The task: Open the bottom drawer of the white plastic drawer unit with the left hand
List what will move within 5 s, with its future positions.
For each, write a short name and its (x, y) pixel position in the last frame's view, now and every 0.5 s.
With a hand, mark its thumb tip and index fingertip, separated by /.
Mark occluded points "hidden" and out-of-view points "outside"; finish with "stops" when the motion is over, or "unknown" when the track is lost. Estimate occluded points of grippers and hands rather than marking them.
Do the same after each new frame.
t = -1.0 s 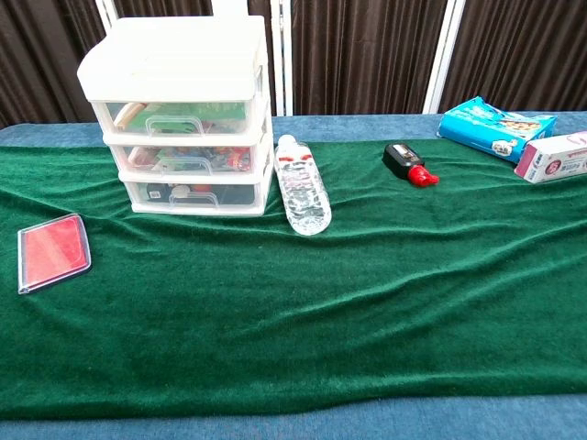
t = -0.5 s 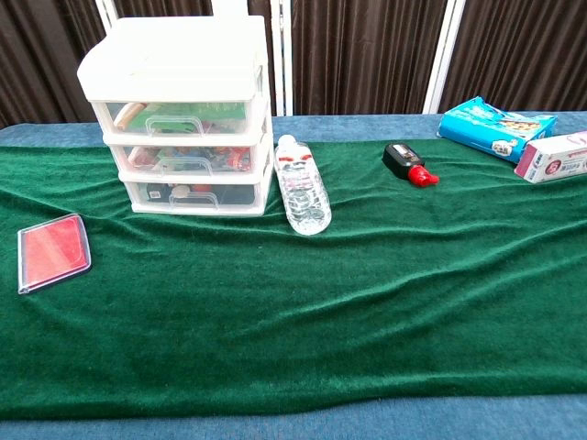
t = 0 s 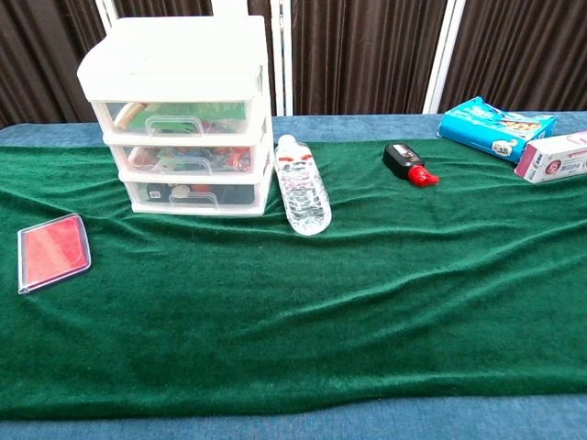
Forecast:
left hand: outside (28, 217)/(88, 170) (94, 203)/(136, 167) (129, 187)/(160, 161) (152, 190)/(177, 169) (165, 192)/(189, 173) (178, 190)/(199, 172) (192, 192)/(210, 175) (191, 187)/(212, 172) (188, 188)/(214, 173) (185, 192)/(213, 177)

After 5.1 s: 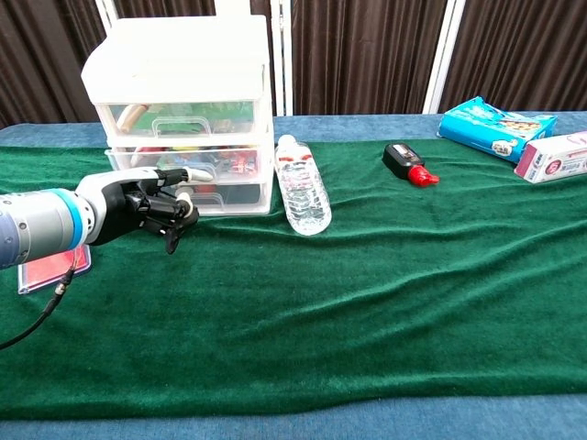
clear plastic drawer with colorful items: (188, 150) (187, 156) (187, 156) (187, 156) (187, 156) (187, 156) (187, 157) (185, 166) (183, 175) (182, 183) (181, 186)
left hand: (184, 192)/(213, 178) (179, 197)/(216, 187) (161, 191)/(200, 174) (133, 171)/(171, 140) (122, 159)/(154, 134) (139, 168)/(169, 150) (152, 171)/(182, 159) (156, 169)/(192, 169) (155, 182)/(194, 181) (155, 184)/(196, 192) (154, 188)/(198, 195)

